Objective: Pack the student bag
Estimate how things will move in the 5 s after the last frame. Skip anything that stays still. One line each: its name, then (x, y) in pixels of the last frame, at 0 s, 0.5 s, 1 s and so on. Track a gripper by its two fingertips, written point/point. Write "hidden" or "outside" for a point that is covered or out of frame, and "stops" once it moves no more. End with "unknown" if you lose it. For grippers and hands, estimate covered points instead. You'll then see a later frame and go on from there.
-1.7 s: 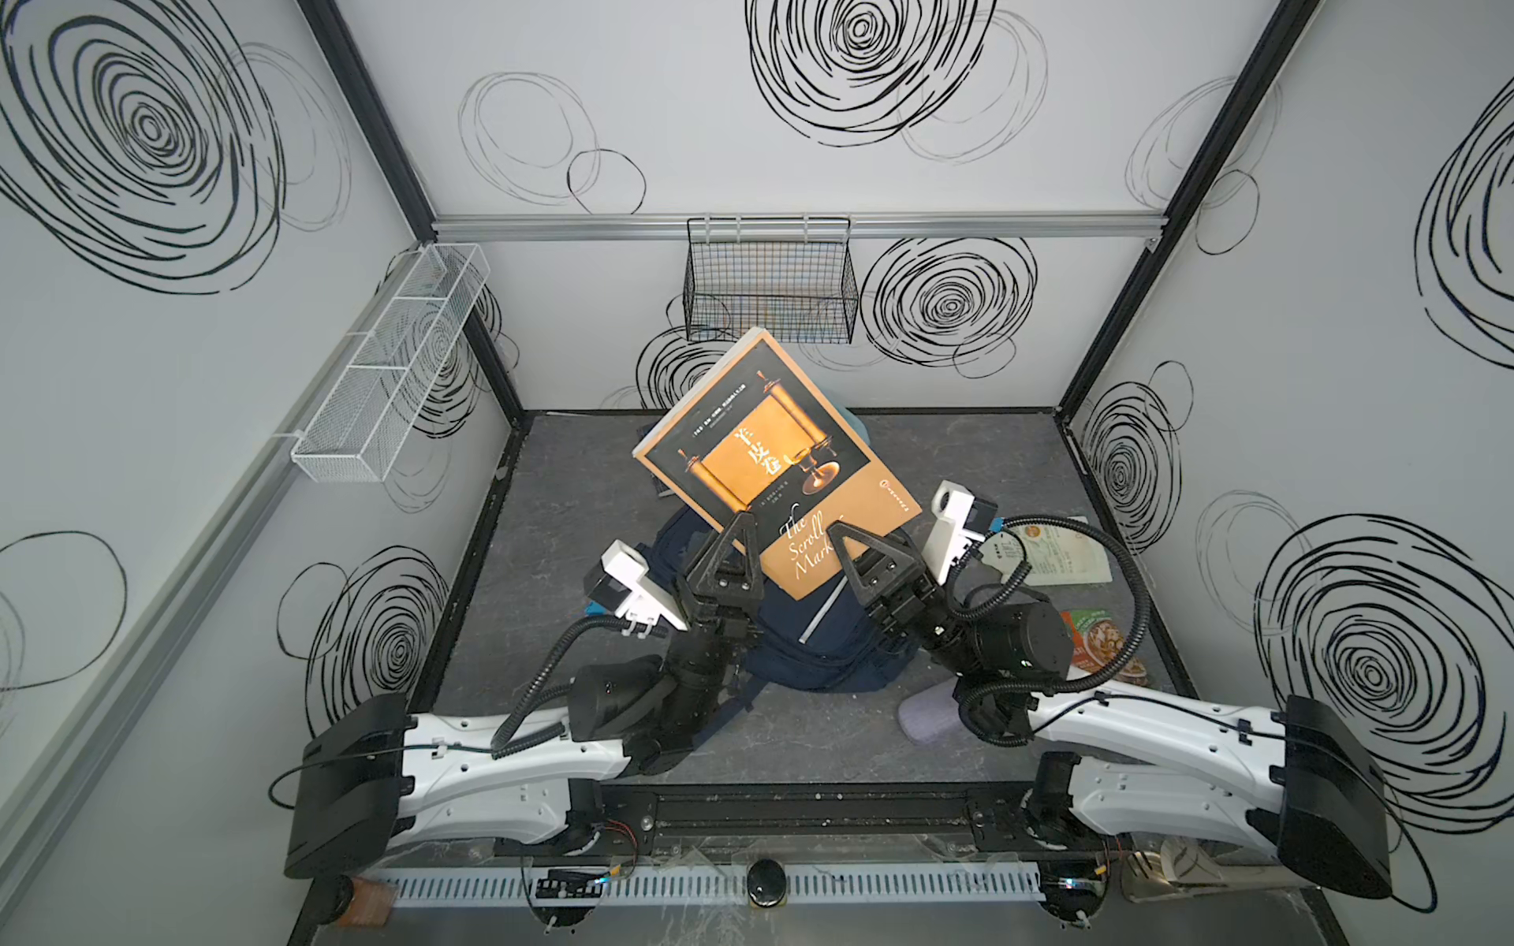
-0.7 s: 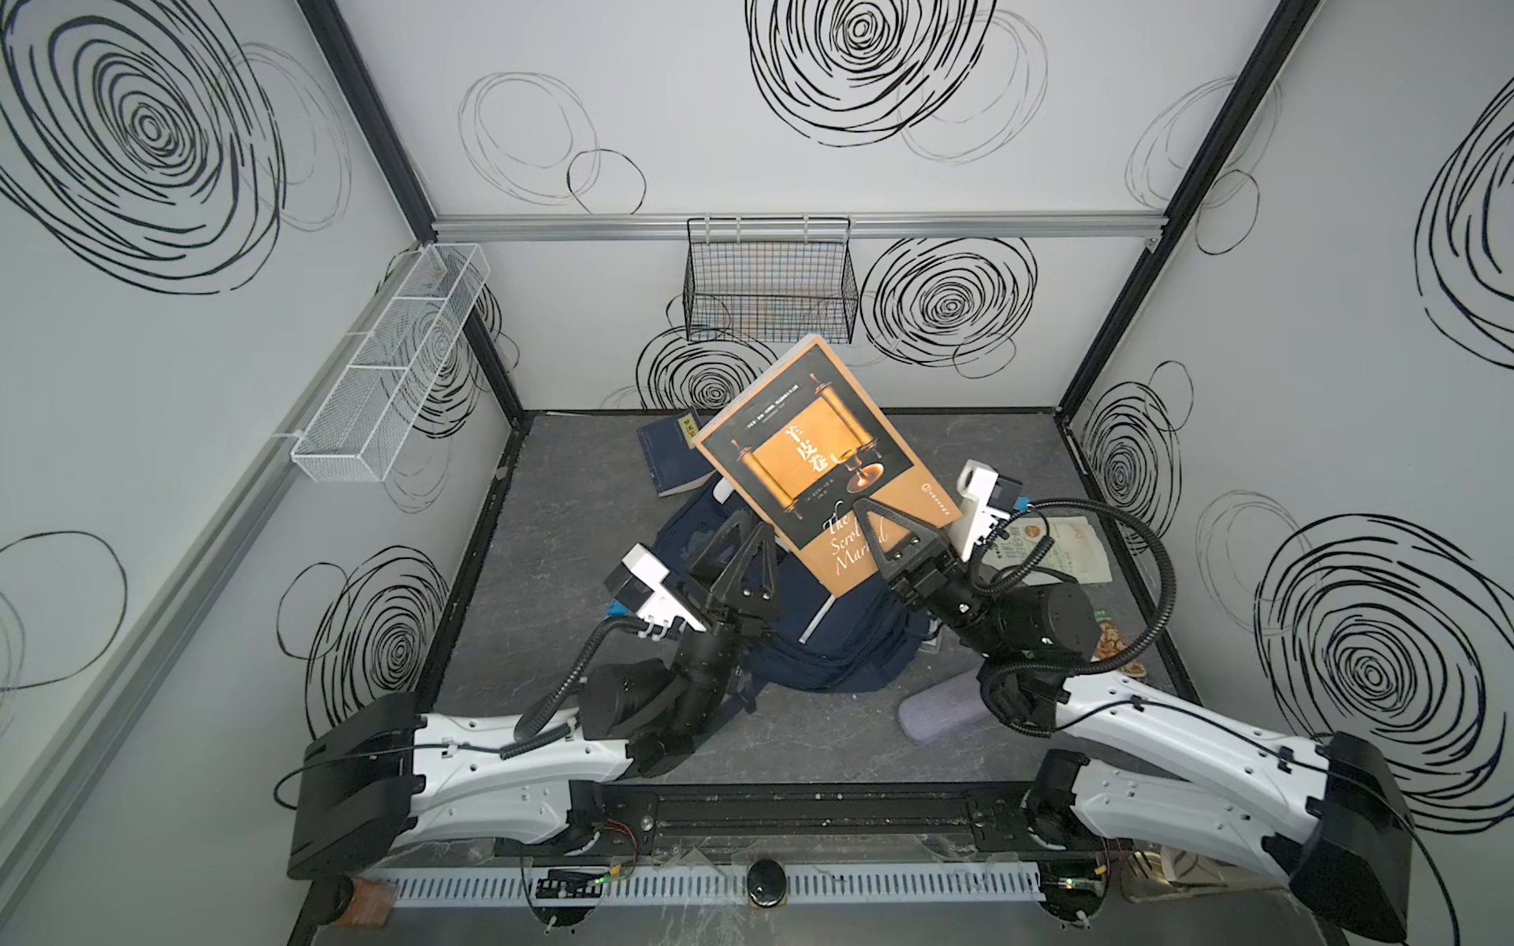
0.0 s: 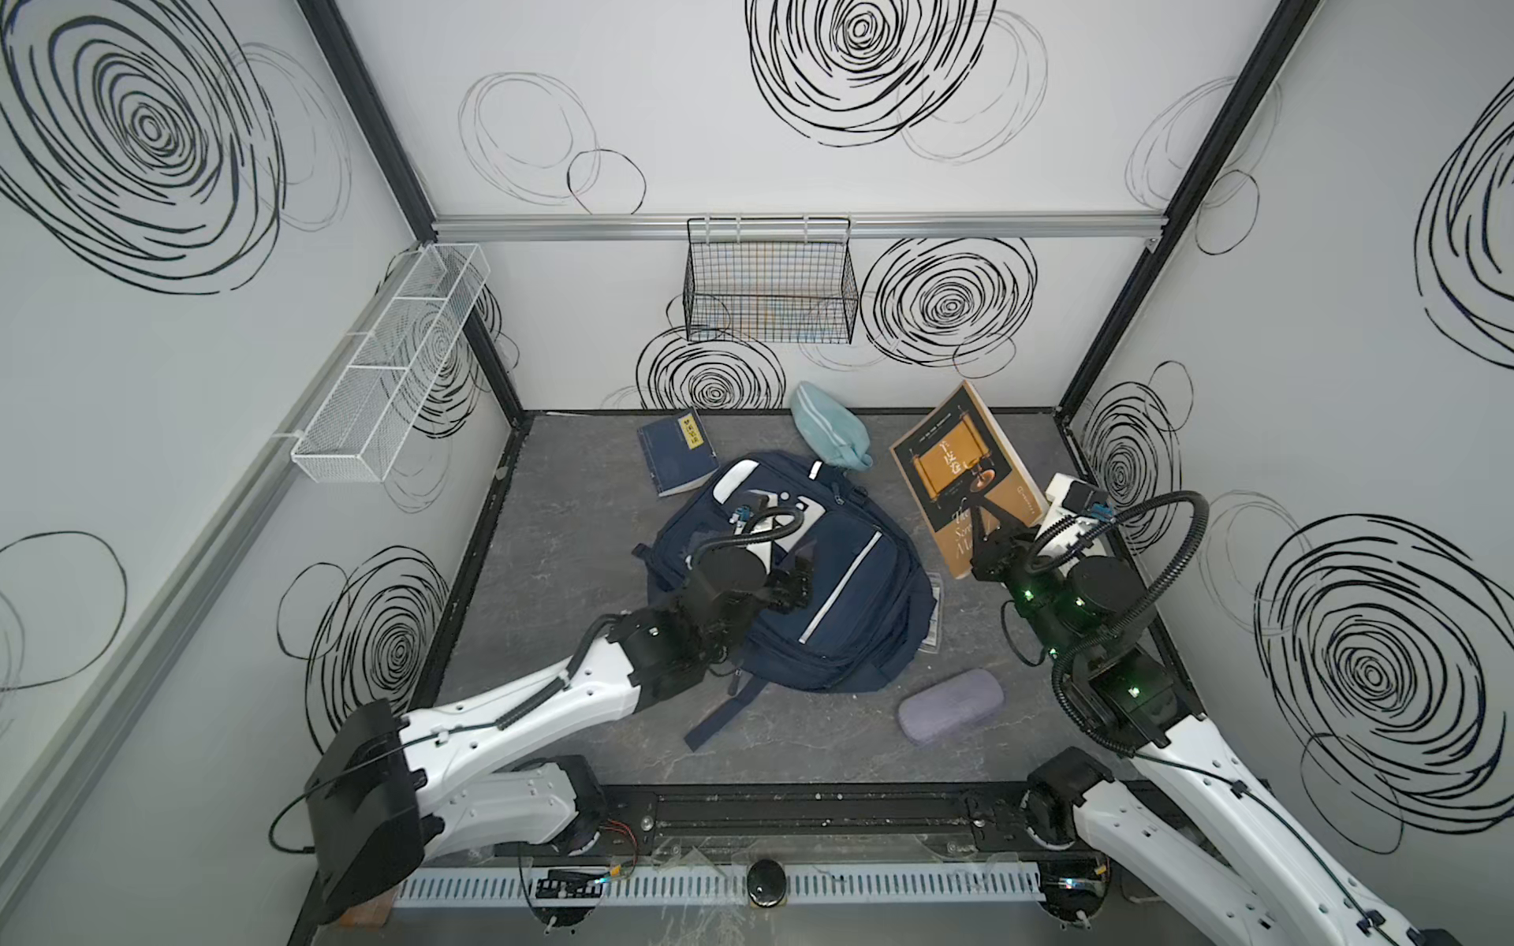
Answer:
orange and black book: (970, 480) (1014, 487) (1030, 491) (1031, 493) (1031, 496) (1028, 499) (990, 513) (944, 564) (899, 598) hidden hidden
navy blue backpack: (790, 572) (790, 572) (790, 572) (790, 572) (790, 572) (790, 572) (795, 579) (797, 582) (803, 589) (811, 597) (819, 603)
left gripper: (797, 561)/(811, 579) (866, 593)/(876, 622) (913, 610)/(908, 646) (919, 622)/(906, 653) (910, 634)/(901, 650) (901, 631)/(894, 642) (877, 593)/(871, 605) (864, 575)/(860, 587) (871, 587)/(866, 599) (876, 597)/(871, 609) (877, 599)/(872, 611)
right gripper: (975, 494)/(982, 501) (1015, 504)/(1022, 512) (1030, 510)/(1037, 517) (1031, 512)/(1038, 519) (1031, 513)/(1038, 520) (1026, 515)/(1033, 522) (991, 527)/(998, 535) (948, 569)/(953, 578) (904, 594)/(909, 603) (876, 593)/(881, 602) (859, 592)/(863, 601)

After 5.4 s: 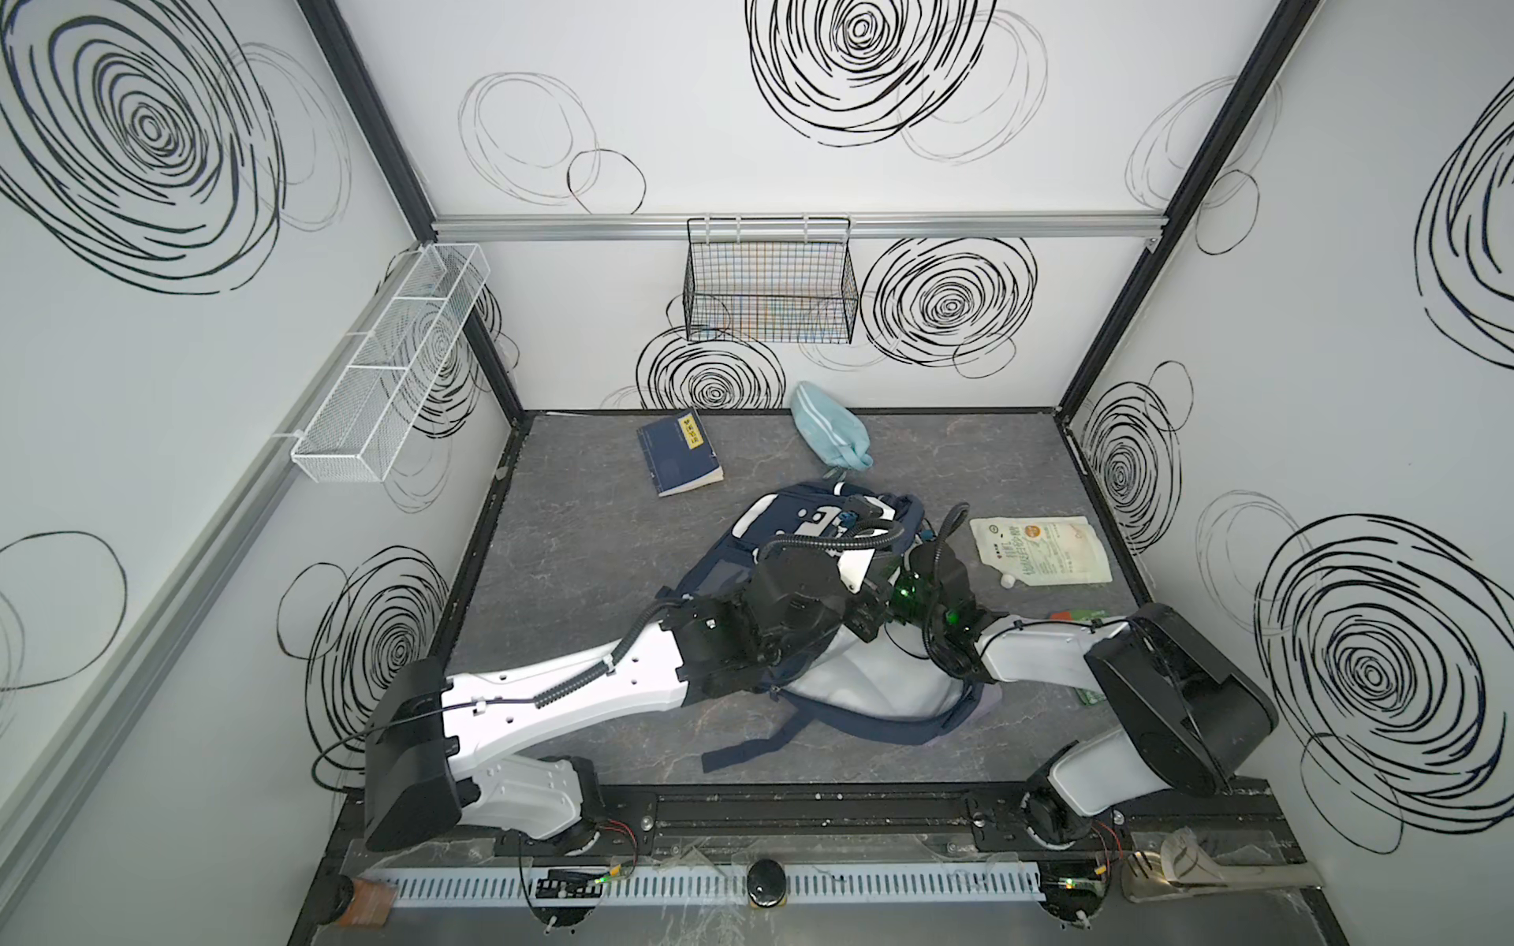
left gripper: (878, 601)/(873, 613) (865, 581)/(860, 593) (855, 568)/(850, 579) (848, 549)/(851, 567) (805, 501)/(824, 516) (686, 446)/(707, 453) (648, 438)/(664, 456) (644, 442)/(658, 462) (648, 451)/(661, 471) (652, 453)/(666, 471) (656, 461)/(667, 475)
right gripper: (845, 591)/(849, 601) (851, 567)/(863, 561) (872, 562)/(889, 543) (923, 532)/(953, 526) (956, 465)/(1002, 476) (843, 426)/(873, 438) (755, 425)/(770, 440) (713, 434)/(723, 450) (710, 450)/(721, 467) stops

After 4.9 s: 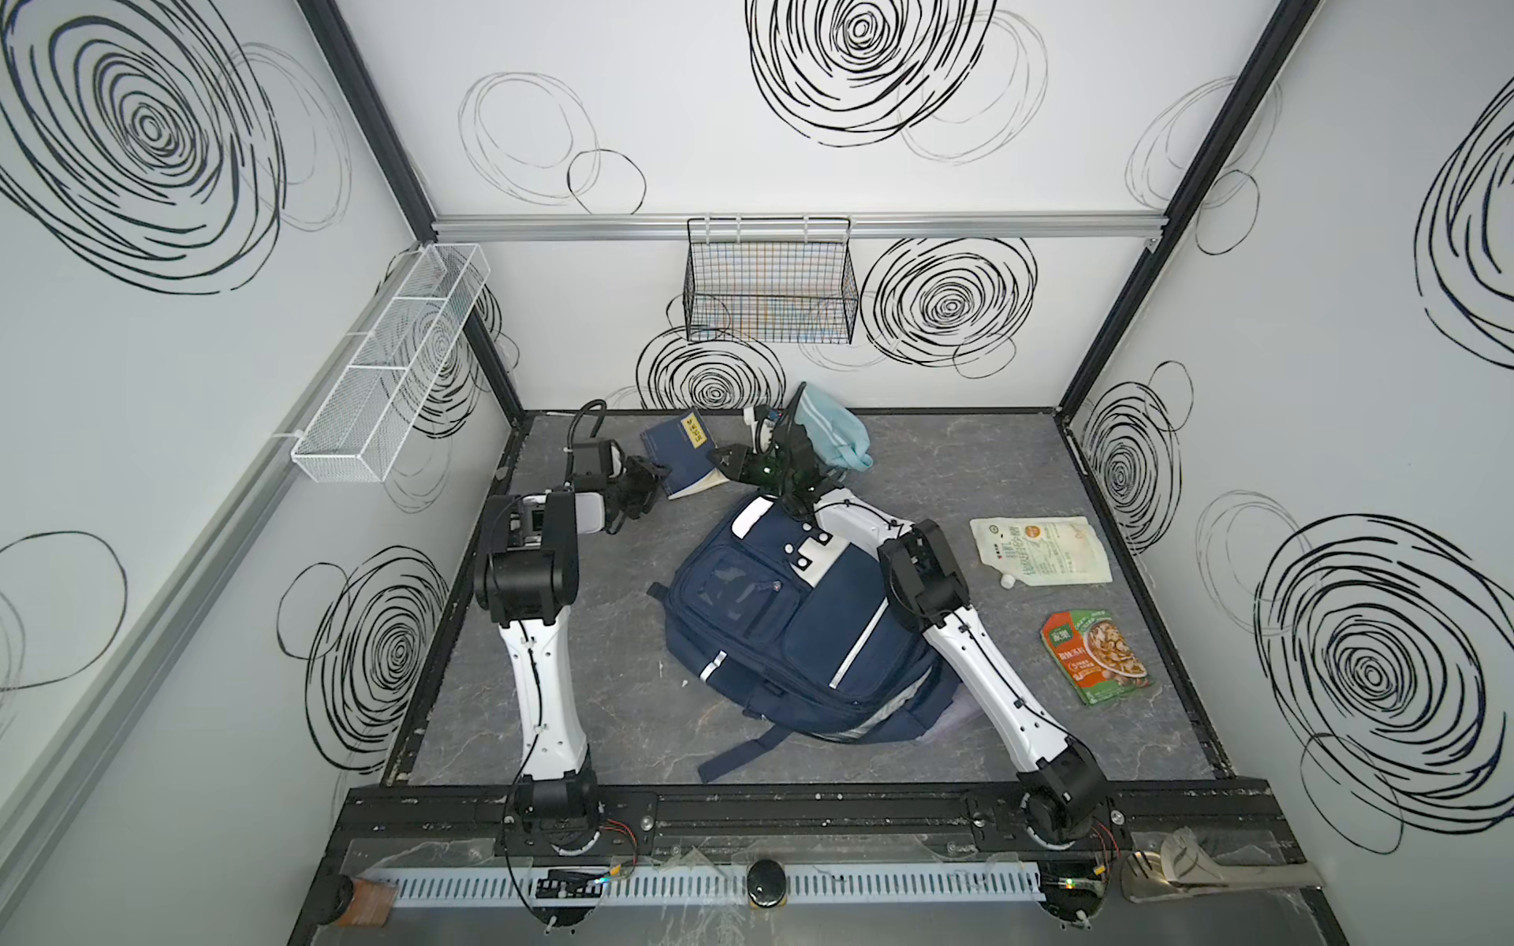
blue book with yellow label: (684, 454) (688, 447) (689, 445) (691, 447) (691, 447) (681, 449) (655, 414) (639, 363) (685, 306) (775, 331) (856, 380)
left gripper: (655, 461)/(667, 475) (658, 459)/(667, 473) (660, 457)/(670, 473) (660, 459)/(672, 478) (672, 465)/(679, 487) (662, 462)/(667, 473) (647, 435)/(652, 445) (643, 401)/(647, 410) (693, 377)/(697, 386) (775, 429)/(779, 438) (845, 482)/(850, 489)
right gripper: (712, 452)/(722, 466) (714, 452)/(722, 464) (718, 452)/(725, 464) (722, 452)/(726, 464) (718, 450)/(727, 463) (713, 442)/(728, 462) (725, 435)/(748, 460) (761, 424)/(783, 451) (866, 407)/(871, 424) (910, 456)/(948, 446) (899, 499)/(937, 483)

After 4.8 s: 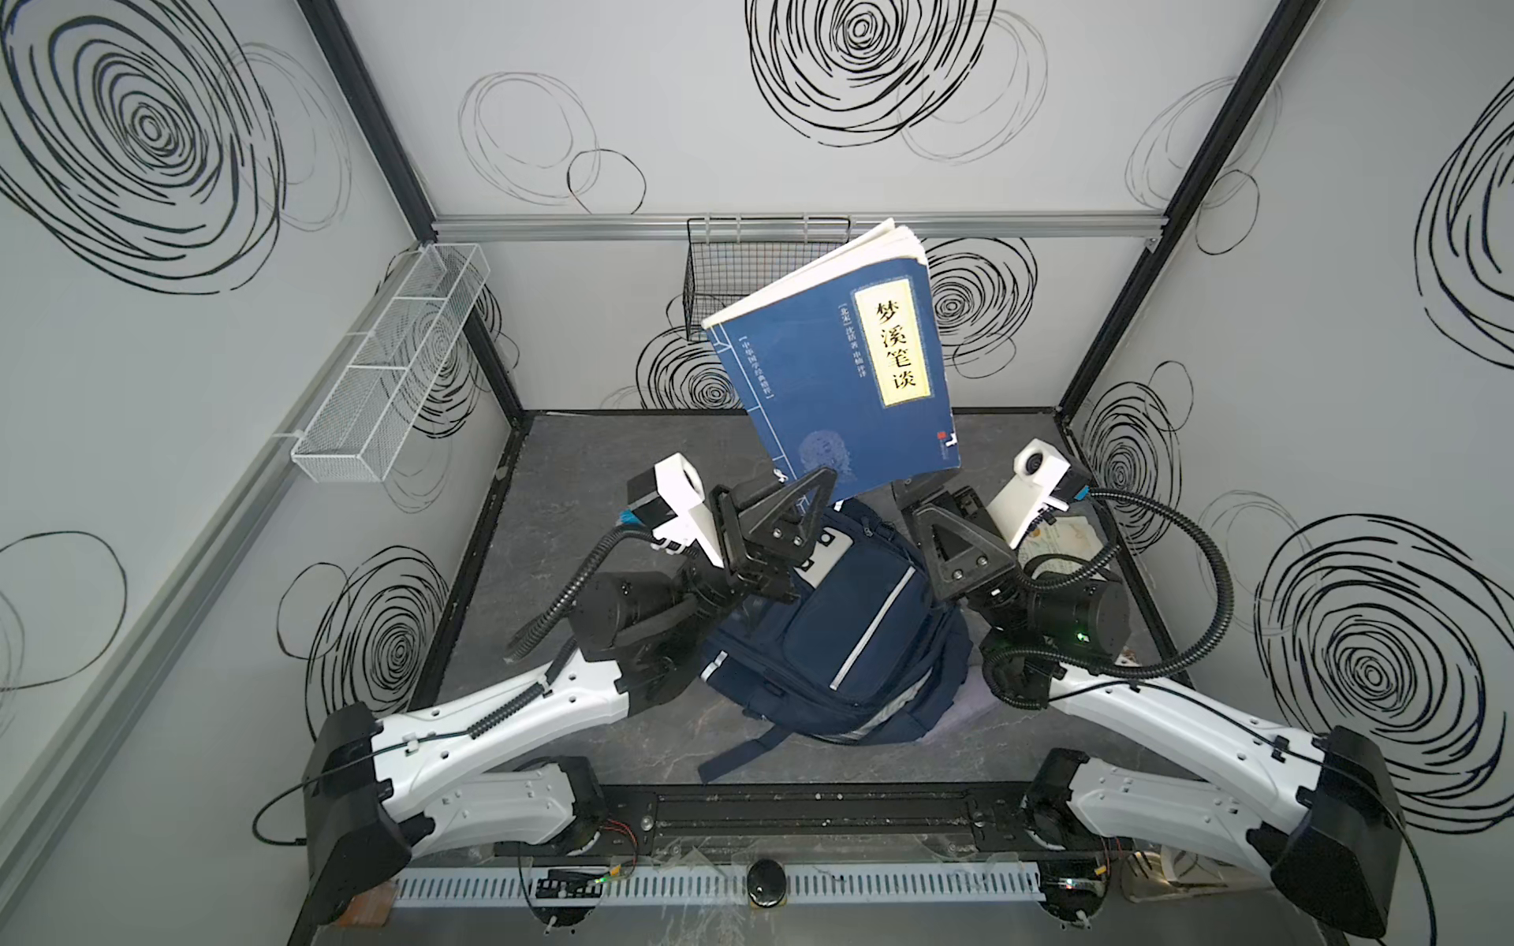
orange and black book: hidden hidden hidden hidden hidden hidden hidden hidden (842, 588) (820, 574) (813, 573)
blue book with yellow label: (835, 367) (887, 400) (885, 438) (882, 454) (968, 448) (1121, 452) (1119, 449) (1086, 445) (1008, 451) (958, 478) (946, 528)
navy blue backpack: (816, 613) (816, 613) (816, 613) (816, 613) (816, 613) (816, 613) (816, 613) (816, 613) (811, 603) (791, 591) (786, 590)
left gripper: (828, 468)/(833, 475) (871, 501)/(875, 508) (878, 530)/(882, 537) (871, 534)/(892, 542) (819, 506)/(862, 530) (925, 646)/(925, 683) (934, 674)/(923, 698) (923, 667)/(916, 681) (863, 599)/(859, 611) (833, 584)/(828, 596) (824, 584)/(819, 596)
right gripper: (894, 490)/(939, 473) (906, 513)/(934, 499) (897, 508)/(911, 506) (894, 504)/(904, 508) (971, 486)/(980, 490) (1105, 478)/(1112, 482) (1102, 473)/(1109, 478) (1072, 473)/(1079, 478) (1000, 469)/(1007, 476) (957, 499)/(964, 506) (950, 545)/(956, 553)

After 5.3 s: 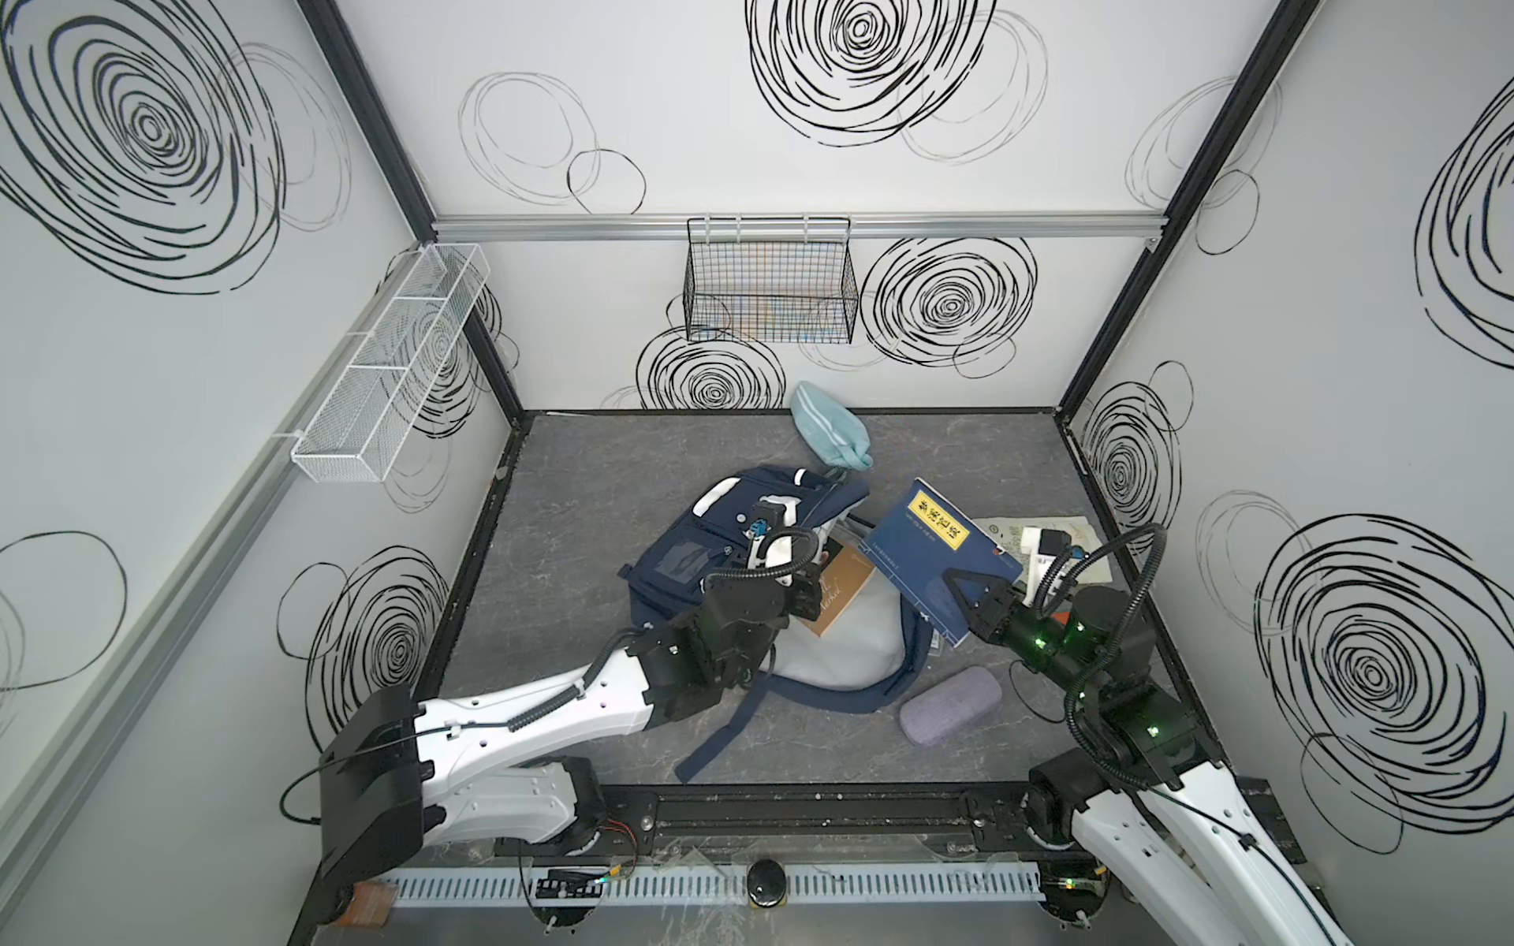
orange and black book: (809, 572) (807, 572) (807, 572) (807, 572) hidden hidden (807, 572) (794, 568) (773, 561) hidden hidden
blue book with yellow label: (939, 558) (904, 591) (850, 598) (805, 604) (782, 597) (781, 596) (795, 599) (782, 602) (757, 597) hidden hidden
navy blue backpack: (783, 589) (783, 589) (783, 589) (783, 589) (783, 589) (783, 589) (783, 589) (766, 588) (742, 582) (734, 571) (735, 565)
left gripper: (818, 584)/(814, 596) (821, 587)/(816, 598) (827, 587)/(822, 598) (824, 589)/(819, 601) (819, 594)/(815, 605) (823, 589)/(819, 601) (828, 579)/(823, 591) (800, 583)/(795, 595) (771, 587)/(767, 598) (739, 551)/(749, 562) (671, 523)/(697, 529)
right gripper: (946, 572)/(951, 582) (913, 601)/(918, 610) (857, 606)/(862, 616) (821, 609)/(826, 619) (801, 598)/(806, 609) (807, 590)/(819, 594) (850, 580)/(871, 595) (864, 586)/(884, 611) (842, 574)/(863, 594) (848, 553)/(868, 584) (793, 611)/(815, 644)

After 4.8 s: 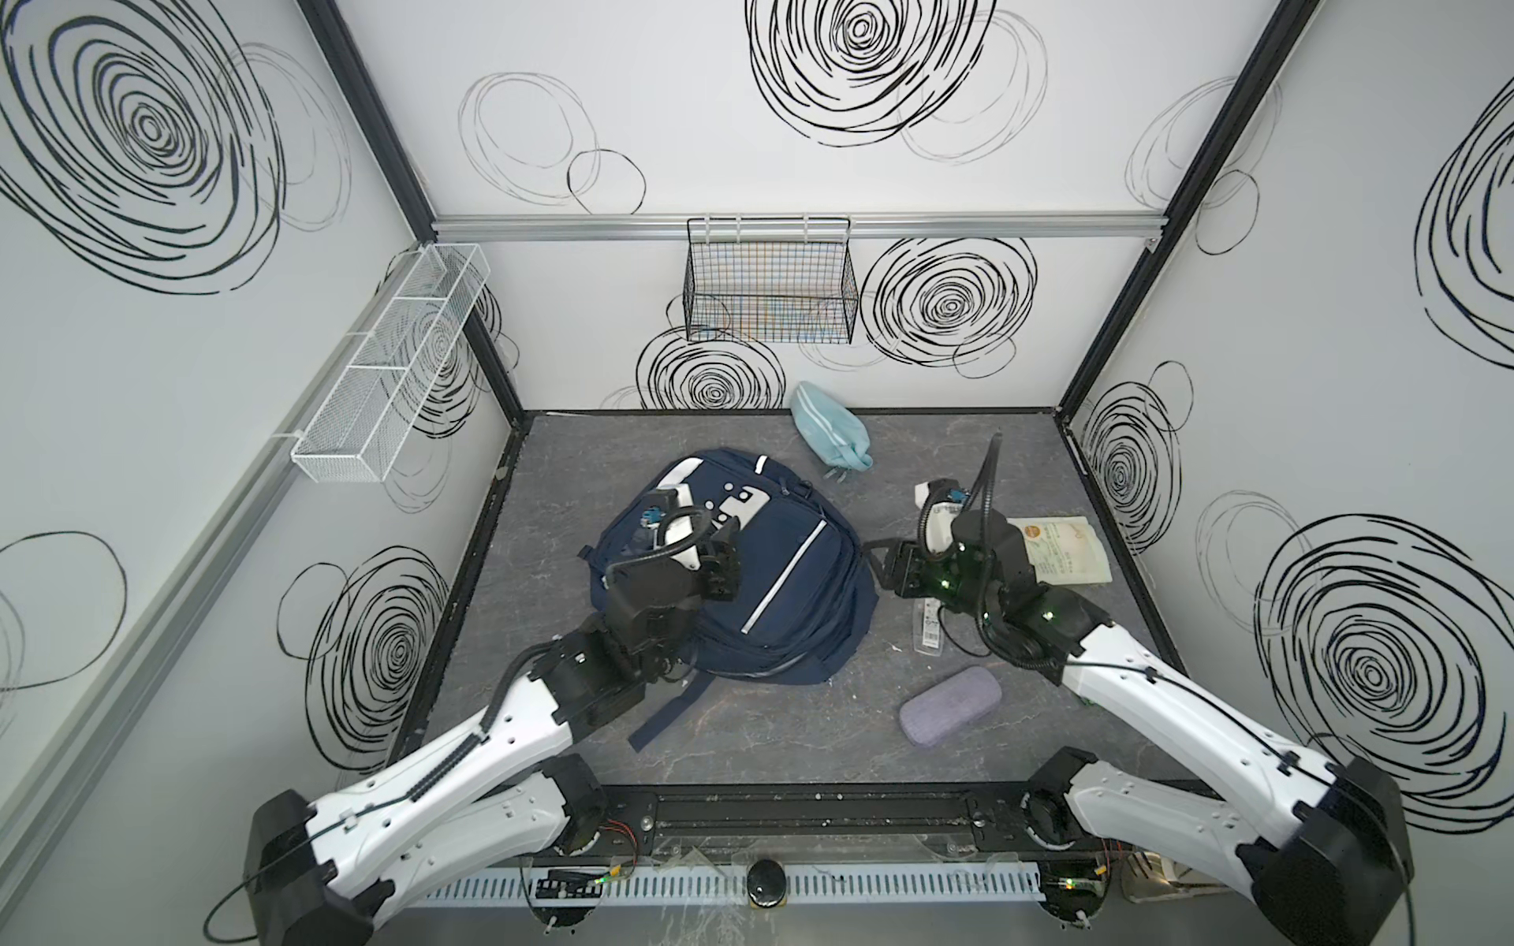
navy blue backpack: (733, 565) (736, 565) (736, 565) (741, 560) (754, 543) (761, 539) (762, 539) (769, 540) stops
left gripper: (717, 525)/(738, 534) (622, 530)/(652, 534) (608, 571)/(635, 583) (615, 576)/(636, 590) (697, 581)/(705, 593) (727, 584)/(732, 594) stops
right gripper: (863, 546)/(882, 584) (712, 677)/(735, 706) (673, 676)/(686, 701) (689, 646)/(700, 659) (748, 599)/(758, 609) (777, 589)/(786, 597) (792, 593)/(801, 600) (773, 612)/(787, 619) (749, 631)/(765, 633) (745, 627)/(762, 624) (738, 617)/(752, 615)

